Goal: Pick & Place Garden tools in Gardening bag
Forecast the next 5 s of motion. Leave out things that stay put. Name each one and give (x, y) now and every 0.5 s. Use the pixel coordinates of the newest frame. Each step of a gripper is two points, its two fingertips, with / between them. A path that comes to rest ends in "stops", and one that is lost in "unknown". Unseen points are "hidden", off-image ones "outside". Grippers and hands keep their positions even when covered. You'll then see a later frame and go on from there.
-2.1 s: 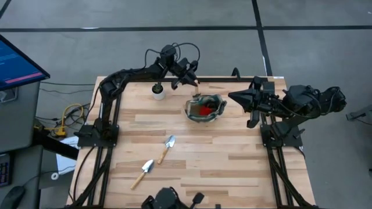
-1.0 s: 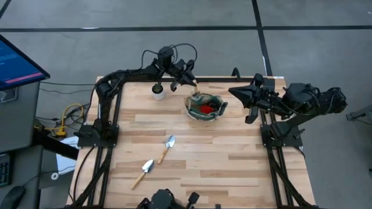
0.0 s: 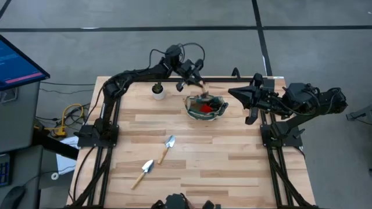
robot's left gripper: (205, 85)/(204, 87) (206, 86)/(205, 87) (208, 86)/(206, 88) (207, 90)/(206, 91) (209, 88)/(207, 91) (210, 85)/(206, 91) (198, 59)/(193, 68) (156, 62)/(157, 73) (144, 103)/(147, 110) (140, 128)/(143, 133) (135, 114)/(138, 117)
robot's right gripper: (229, 90)/(229, 90) (228, 91)/(228, 91) (223, 94)/(223, 94) (222, 95)/(222, 95) (222, 95)/(222, 95) (222, 95)/(222, 95) (222, 93)/(222, 93) (222, 84)/(222, 84) (210, 98)/(210, 98) (182, 132)/(182, 128) (166, 143)/(163, 137)

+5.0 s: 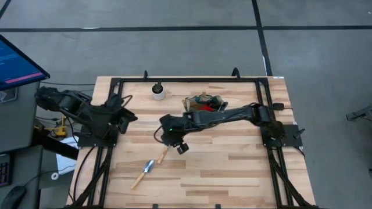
wooden-handled metal trowel: (166, 149) (166, 149) (166, 149) (166, 149) (166, 149) (168, 149) (171, 148) hidden (198, 113) (207, 109) (210, 104)
robot's left gripper: (135, 114)/(138, 117) (132, 109)/(135, 112) (132, 109)/(135, 112) (132, 110)/(135, 113) (132, 110)/(135, 113) (132, 112)/(135, 115) (132, 111)/(134, 115) (130, 107)/(132, 110) (130, 104)/(132, 108) (126, 100)/(127, 105) (121, 92)/(123, 97)
robot's right gripper: (166, 143)/(163, 137) (162, 152)/(159, 147) (164, 157)/(161, 153) (164, 156)/(161, 152) (166, 156)/(163, 152) (167, 153)/(166, 152) (159, 141)/(159, 139) (175, 124)/(176, 122) (199, 115)/(202, 113) (204, 112)/(206, 111) (208, 104)/(210, 104)

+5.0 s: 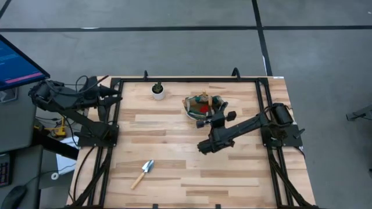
wooden-handled metal trowel: (210, 104) (210, 101) (210, 103) (209, 103) (207, 104) (207, 114) stops
robot's left gripper: (121, 92)/(123, 97) (121, 91)/(123, 96) (121, 90)/(123, 96) (120, 89)/(123, 94) (120, 88)/(122, 93) (121, 88)/(123, 94) (135, 124)/(136, 130) (134, 149)/(138, 153) (130, 176)/(134, 179) (134, 180)/(137, 184) (132, 184)/(135, 187)
robot's right gripper: (208, 104)/(210, 104) (210, 98)/(212, 97) (208, 103)/(210, 103) (205, 104)/(207, 103) (204, 105)/(207, 105) (205, 102)/(213, 100) (219, 100)/(228, 97) (221, 114)/(228, 109) (213, 131)/(220, 125) (214, 141)/(220, 134) (215, 144)/(221, 137)

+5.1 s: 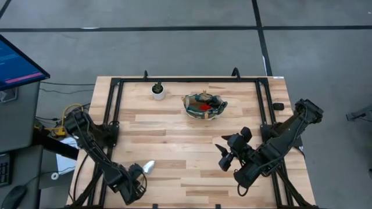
wooden-handled metal trowel: (144, 174) (151, 159) (159, 144) (165, 132) (169, 131) (173, 129) (175, 129) (175, 130) (175, 131) (188, 126) (200, 109)
robot's left gripper: (133, 184)/(135, 187) (142, 185)/(143, 186) (156, 156)/(157, 156) (164, 143)/(165, 142) (171, 140)/(172, 139) (174, 141)/(174, 140) (174, 141)/(174, 140) (174, 142)/(174, 141) (174, 141)/(175, 139) (174, 136)/(173, 134) (171, 116)/(169, 118)
robot's right gripper: (215, 144)/(221, 137) (215, 151)/(219, 142) (200, 158)/(202, 149) (185, 147)/(185, 138) (177, 142)/(177, 134) (175, 140)/(174, 133) (176, 136)/(176, 129) (174, 131)/(174, 124) (175, 129)/(175, 126) (182, 129)/(183, 126) (209, 105)/(211, 103)

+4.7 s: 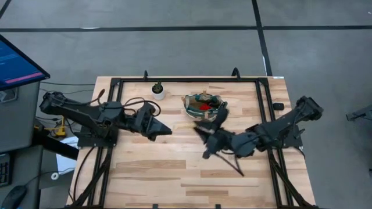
wooden-handled metal trowel: (196, 123) (202, 100) (188, 102) (188, 99) (187, 96) (186, 94) (184, 94) (183, 94) (181, 93) (180, 93) (181, 97)
robot's left gripper: (171, 132)/(170, 130) (171, 101)/(172, 106) (175, 96)/(178, 101) (173, 91)/(177, 97) (176, 89)/(181, 94) (178, 85)/(183, 89) (180, 84)/(183, 86) (181, 85)/(182, 86) (181, 85)/(182, 86) (179, 85)/(180, 87) (183, 116)/(184, 118)
robot's right gripper: (192, 124)/(193, 121) (206, 102)/(208, 99) (192, 102)/(194, 100) (196, 99)/(198, 98) (193, 97)/(196, 96) (191, 95)/(193, 94) (189, 95)/(190, 94) (189, 94)/(191, 92) (188, 94)/(195, 86) (203, 97)/(212, 87) (219, 108)/(230, 98)

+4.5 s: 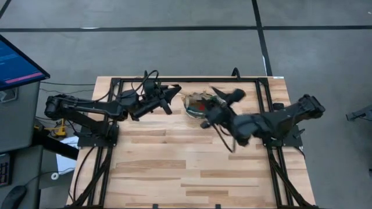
wooden-handled metal trowel: (180, 93) (181, 97) (183, 100) (184, 101) (184, 101) (186, 102) (187, 104) (185, 103) stops
robot's left gripper: (179, 85)/(180, 87) (183, 116)/(184, 118) (183, 111)/(184, 113) (186, 109)/(187, 111) (187, 104)/(187, 106) (189, 108)/(189, 110) (189, 109)/(190, 112) (189, 104)/(191, 115) (168, 87)/(171, 98) (139, 93)/(139, 93) (137, 105)/(137, 105)
robot's right gripper: (203, 97)/(212, 87) (219, 108)/(230, 98) (225, 132)/(224, 119) (228, 131)/(225, 123) (222, 136)/(221, 128) (222, 136)/(220, 129) (222, 136)/(221, 129) (222, 137)/(220, 129) (240, 106)/(240, 98) (269, 88)/(269, 88) (261, 99)/(261, 99)

